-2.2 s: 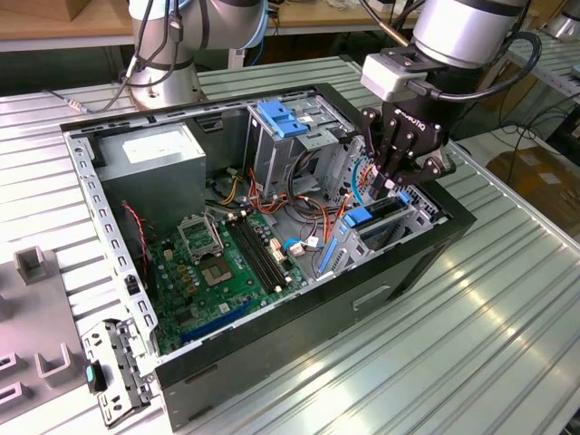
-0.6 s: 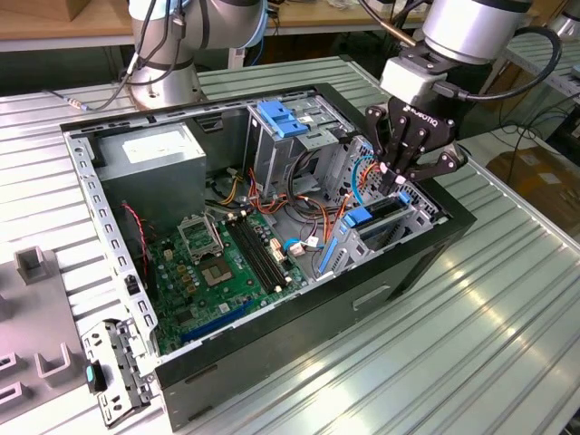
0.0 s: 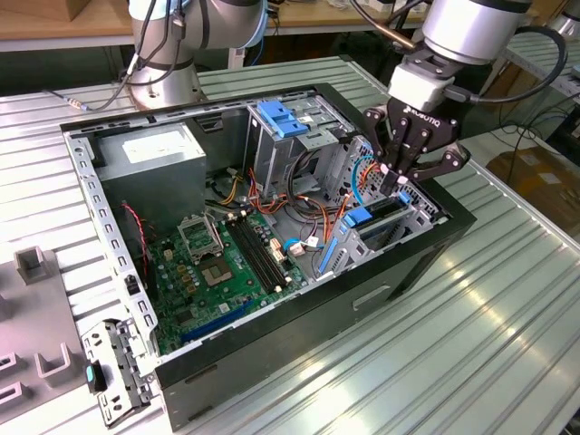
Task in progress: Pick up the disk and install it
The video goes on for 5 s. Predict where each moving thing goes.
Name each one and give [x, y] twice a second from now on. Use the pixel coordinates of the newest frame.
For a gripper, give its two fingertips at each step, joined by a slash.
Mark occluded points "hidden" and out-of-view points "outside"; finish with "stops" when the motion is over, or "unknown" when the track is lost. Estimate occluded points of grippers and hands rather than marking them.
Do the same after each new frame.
black SATA power connector with coloured wires: [384, 190] [386, 190] [389, 188] [395, 185] [398, 183] [398, 182] [399, 181] [400, 180] [401, 179] stops
gripper: [388, 189]/[389, 189] [389, 189]/[389, 189] [393, 187]/[394, 187] [398, 184]/[398, 184] [400, 183]/[401, 183] [401, 182]/[402, 182] [402, 181]/[402, 181] [403, 180]/[403, 180] [403, 180]/[404, 180] [402, 177]/[403, 177] [402, 174]/[402, 175]

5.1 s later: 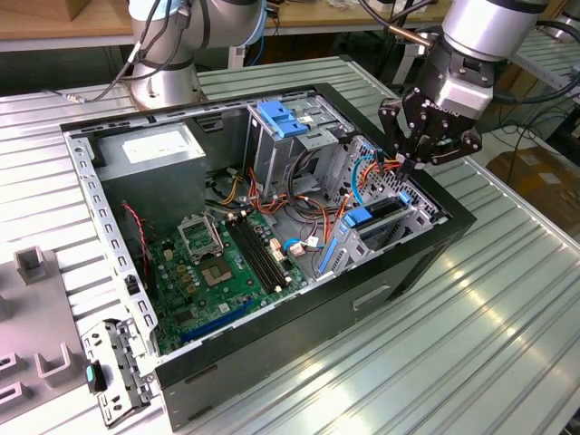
black SATA power connector with coloured wires: [402, 175] [405, 172] [407, 170] [408, 169] [408, 167] [409, 166] [409, 165] [410, 164] [412, 163] stops
gripper: [402, 174]/[402, 174] [406, 171]/[406, 171] [407, 169]/[407, 169] [408, 167]/[409, 167] [410, 164]/[411, 165] [411, 162]/[412, 162] [409, 159]/[410, 159] [410, 158]/[410, 158] [413, 155]/[414, 155] [414, 155]/[414, 155] [413, 156]/[418, 156]

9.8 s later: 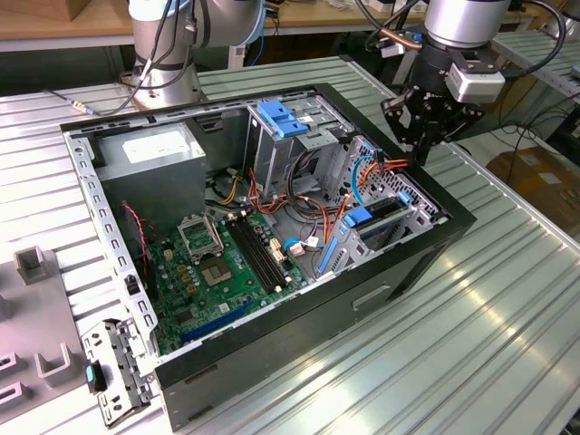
gripper: [408, 159]/[421, 159] [414, 156]/[419, 156] [414, 156]/[418, 156] [411, 158]/[415, 157] [410, 158]/[415, 158] [410, 160]/[415, 160] [409, 161]/[413, 161] [408, 162]/[413, 163] stops

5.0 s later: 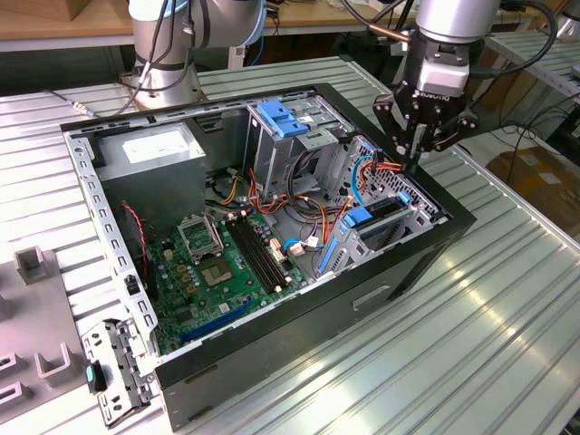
black SATA power connector with coloured wires: [406, 170] [405, 171] [404, 172] [402, 174] [400, 175] [399, 176] [396, 179] [394, 180] stops
gripper: [406, 166]/[411, 167] [406, 167]/[410, 168] [404, 168]/[408, 169] [402, 170]/[407, 171] [402, 171]/[406, 172] [401, 172]/[405, 174] [399, 173]/[403, 175] [397, 174]/[401, 176] stops

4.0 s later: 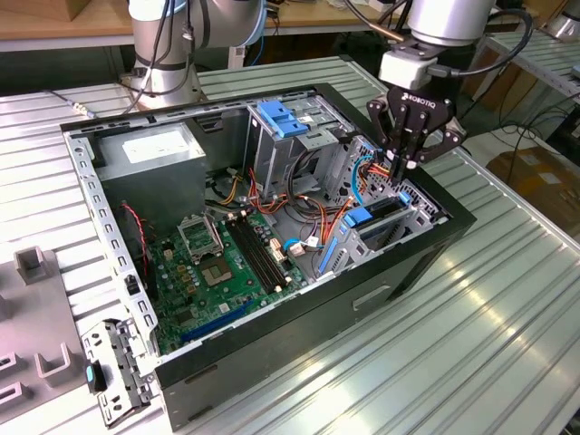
black SATA power connector with coloured wires: [393, 180] [393, 182] [392, 184] [391, 185] [391, 187] [390, 188] [390, 189] [390, 190] stops
gripper: [397, 175]/[401, 177] [396, 176]/[401, 178] [395, 177]/[399, 179] [394, 180]/[398, 183] [394, 182]/[398, 184] [394, 182]/[397, 184] [394, 184]/[398, 186] [393, 186]/[397, 188] [392, 187]/[396, 190] stops

